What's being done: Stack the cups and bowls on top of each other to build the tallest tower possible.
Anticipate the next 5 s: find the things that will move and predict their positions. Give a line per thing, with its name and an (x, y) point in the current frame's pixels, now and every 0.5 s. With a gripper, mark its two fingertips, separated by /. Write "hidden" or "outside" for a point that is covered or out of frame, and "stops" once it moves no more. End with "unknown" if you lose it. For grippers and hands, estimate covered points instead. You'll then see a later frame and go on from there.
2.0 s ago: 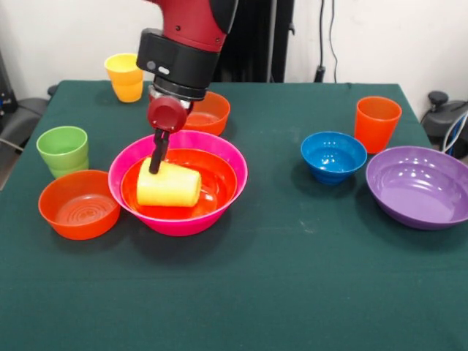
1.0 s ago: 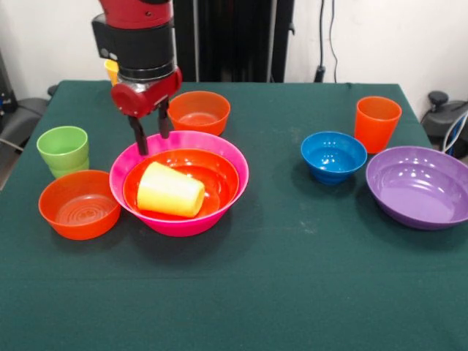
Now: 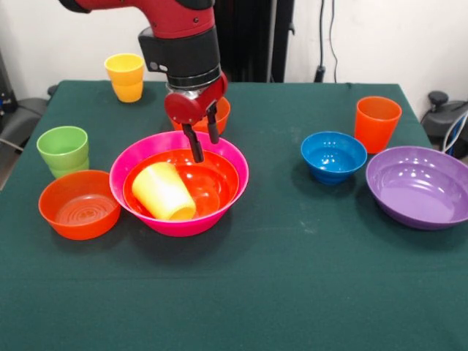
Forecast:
yellow plastic cup: (164, 192) (164, 192) (164, 192) (164, 192) (164, 192) (186, 174) (215, 179) (218, 180) (228, 179) (245, 177) (228, 180)
large pink bowl: (179, 184) (179, 184) (179, 184) (179, 184) (179, 184) (196, 173) (214, 170) (214, 170) (215, 172) (226, 176) (229, 177)
glossy orange bowl: (181, 186) (181, 186) (181, 186) (181, 186) (181, 186) (197, 174) (215, 172) (215, 172) (217, 173) (228, 177) (230, 178)
robot gripper: (199, 162)/(215, 143) (200, 164)/(216, 145) (201, 164)/(216, 145) (200, 165)/(215, 146) (200, 165)/(215, 145) (200, 165)/(210, 146) (184, 163)/(195, 143) (187, 164)/(196, 144) (195, 166)/(205, 146) (215, 163)/(222, 143) (238, 153)/(242, 134)

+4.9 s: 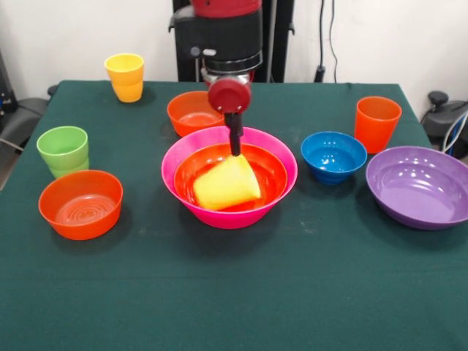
yellow plastic cup: (227, 183) (232, 170) (233, 169) (234, 168) (237, 163) (244, 159) (245, 160) (244, 166) (245, 168) (245, 162) (245, 158)
large pink bowl: (229, 177) (229, 177) (229, 177) (231, 175) (237, 170) (251, 166) stops
glossy orange bowl: (230, 178) (230, 178) (230, 178) (232, 176) (238, 172) (252, 168) stops
robot gripper: (235, 155)/(240, 135) (249, 147)/(250, 129) (248, 152)/(247, 134) (263, 159)/(258, 140) (271, 163)/(263, 144) (267, 161)/(255, 143) (269, 164)/(254, 144) (264, 160)/(245, 144) (267, 154)/(243, 139) (266, 150)/(238, 136) (230, 160)/(209, 146)

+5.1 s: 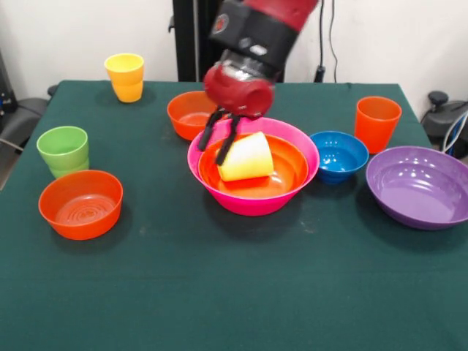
yellow plastic cup: (245, 158) (245, 158) (245, 158) (245, 158) (246, 158) (254, 156) (261, 154) (264, 152) (264, 152) (259, 152) (242, 159)
robot gripper: (219, 164)/(200, 150) (169, 162)/(174, 148) (206, 146)/(209, 132) (249, 140)/(248, 124) (263, 146)/(258, 130) (281, 152)/(272, 135) (290, 155)/(281, 139) (294, 157)/(286, 142) (294, 159)/(285, 143) (286, 168)/(279, 152) (277, 184)/(271, 167)

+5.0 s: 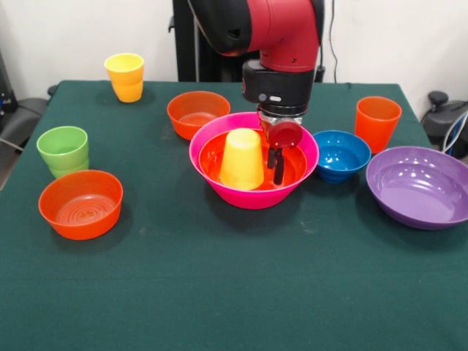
robot gripper: (277, 184)/(271, 167) (277, 184)/(271, 167) (276, 175)/(272, 158) (284, 147)/(283, 131) (282, 130)/(284, 114) (257, 137)/(265, 119) (238, 151)/(250, 129) (232, 151)/(245, 128) (195, 131)/(209, 109) (154, 118)/(165, 97) (170, 146)/(175, 124)

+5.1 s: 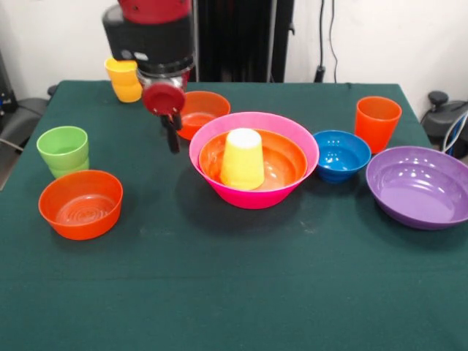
robot gripper: (175, 152)/(178, 129) (186, 156)/(189, 132) (174, 157)/(177, 134) (163, 157)/(168, 133) (138, 146)/(146, 124) (121, 130)/(130, 108) (143, 121)/(151, 100) (185, 120)/(192, 100) (209, 124)/(216, 105) (232, 132)/(236, 114) (242, 137)/(245, 119)

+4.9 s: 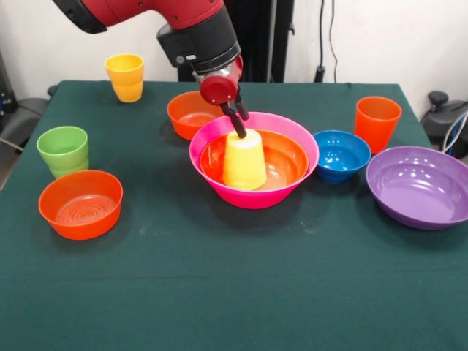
yellow plastic cup: (244, 160) (242, 160) (229, 156) (251, 161) stops
robot gripper: (243, 137)/(246, 118) (238, 137)/(242, 119) (209, 135)/(218, 118) (189, 132)/(200, 116) (186, 131)/(198, 115) (181, 135)/(192, 117) (177, 144)/(182, 126) (173, 153)/(173, 134) (166, 152)/(165, 132) (156, 142)/(157, 121) (154, 131)/(160, 109)

